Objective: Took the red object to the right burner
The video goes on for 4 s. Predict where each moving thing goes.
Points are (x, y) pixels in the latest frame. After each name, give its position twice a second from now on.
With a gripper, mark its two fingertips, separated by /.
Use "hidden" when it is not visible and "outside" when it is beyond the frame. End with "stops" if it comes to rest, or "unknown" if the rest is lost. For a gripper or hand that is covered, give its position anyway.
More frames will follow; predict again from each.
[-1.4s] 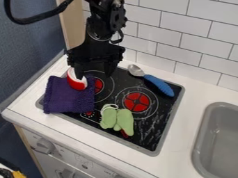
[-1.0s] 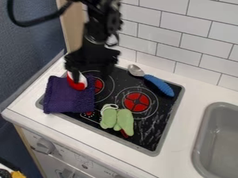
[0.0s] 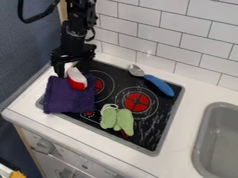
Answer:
red and white toy sushi: (77, 79) (77, 80) (75, 78) (83, 74) (118, 94) (135, 103) (139, 106) (142, 108) (140, 111)
black robot gripper: (61, 78)/(86, 73) (64, 83)/(86, 77) (64, 83)/(85, 77) (71, 80)/(93, 73) (105, 96)/(129, 95) (122, 104)/(146, 105) (126, 107)/(150, 108) (129, 109)/(154, 112) (125, 111)/(157, 117)

